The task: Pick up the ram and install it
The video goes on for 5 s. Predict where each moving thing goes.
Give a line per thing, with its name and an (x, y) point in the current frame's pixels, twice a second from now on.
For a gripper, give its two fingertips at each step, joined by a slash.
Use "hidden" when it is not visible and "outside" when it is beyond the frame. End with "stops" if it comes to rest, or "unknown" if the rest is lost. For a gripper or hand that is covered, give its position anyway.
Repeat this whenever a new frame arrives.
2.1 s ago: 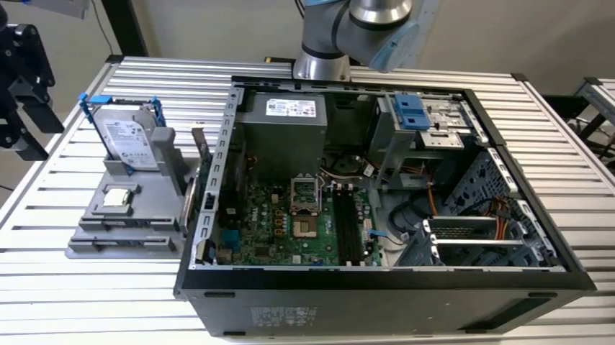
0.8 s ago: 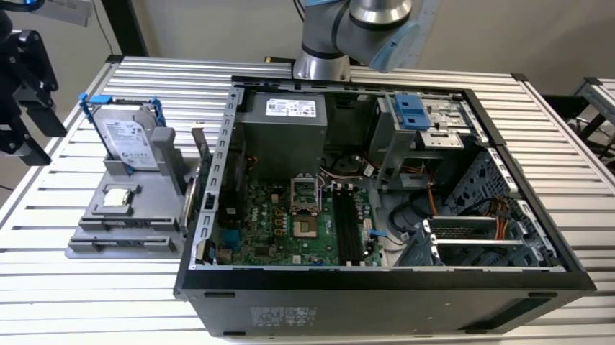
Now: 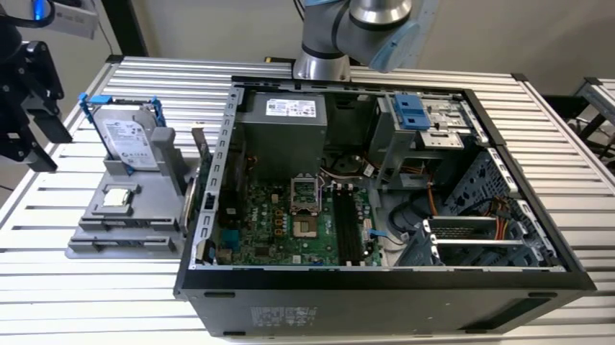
gripper: (57, 156)/(57, 156) (60, 160)/(60, 160) (63, 163)/(63, 163) (66, 166)/(66, 166) (69, 170)/(69, 170) (72, 174)/(72, 174) (74, 178)/(74, 178) (77, 181)/(77, 181) (79, 184)/(79, 184) (82, 189)/(82, 189) (86, 193)/(86, 193)

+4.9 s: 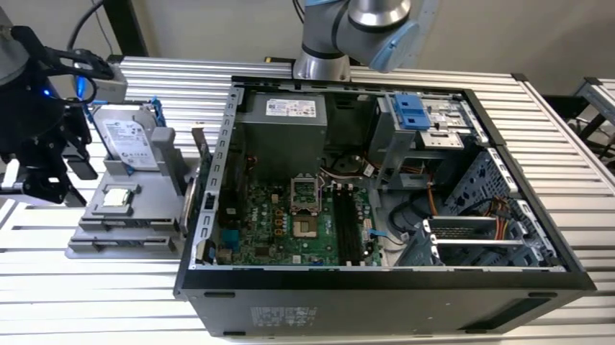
gripper: (85, 192)/(85, 192) (88, 196)/(88, 196) (91, 200)/(91, 200) (94, 204)/(94, 204) (97, 208)/(97, 208) (99, 212)/(99, 212) (101, 216)/(101, 216) (103, 220)/(103, 220) (106, 224)/(106, 224) (108, 227)/(108, 227) (110, 232)/(110, 232)

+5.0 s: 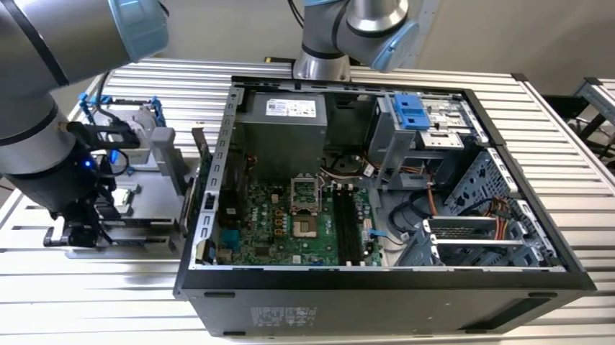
gripper: (110, 232)/(110, 232) (111, 238)/(111, 238) (113, 241)/(113, 241) (113, 242)/(113, 242) (114, 243)/(114, 243) (114, 243)/(114, 243) (114, 243)/(114, 243) (119, 214)/(102, 267) (119, 214)/(102, 267) (114, 243)/(114, 243) (114, 243)/(114, 243)

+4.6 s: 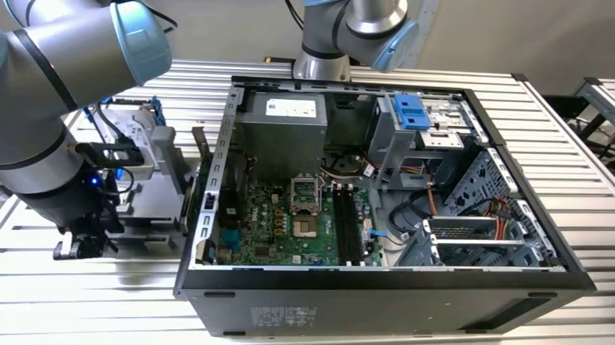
gray RAM stick: (121, 244) (121, 243) (121, 242) (121, 242) (120, 240) (117, 237) (115, 234) (113, 232) (111, 229) (110, 226) (108, 224)
gripper: (114, 243)/(114, 243) (114, 243)/(114, 243) (114, 243)/(114, 243) (114, 243)/(114, 243) (113, 241)/(113, 241) (110, 238)/(110, 238) (108, 236)/(108, 236) (106, 233)/(106, 233) (105, 231)/(105, 231) (103, 229)/(103, 229) (101, 227)/(101, 227)

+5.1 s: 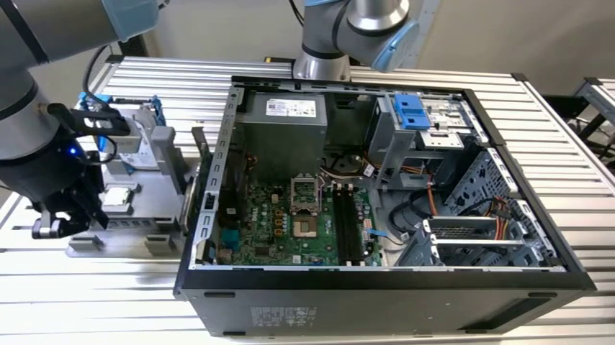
gray RAM stick: (108, 223) (106, 222) (105, 220) (104, 218) (102, 215) (99, 212) (97, 208) (95, 205) (93, 201) (90, 198) (88, 195)
gripper: (101, 226)/(101, 226) (99, 225)/(99, 225) (98, 223)/(98, 223) (96, 220)/(96, 220) (93, 217)/(93, 217) (91, 214)/(91, 214) (88, 211)/(88, 211) (85, 207)/(85, 207) (83, 204)/(83, 204) (80, 201)/(80, 201) (78, 198)/(78, 198)

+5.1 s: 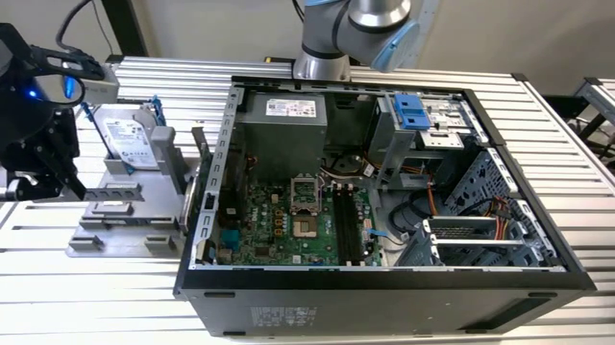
gray RAM stick: (87, 195) (85, 192) (83, 190) (81, 187) (79, 185) (77, 183) (75, 180) (73, 178) (70, 175) (67, 172) (63, 167)
gripper: (78, 197)/(78, 197) (76, 195)/(76, 195) (74, 192)/(74, 192) (72, 189)/(72, 189) (70, 187)/(70, 187) (68, 185)/(68, 185) (66, 182)/(66, 182) (64, 180)/(64, 180) (62, 178)/(62, 178) (59, 174)/(59, 174) (56, 170)/(56, 170)

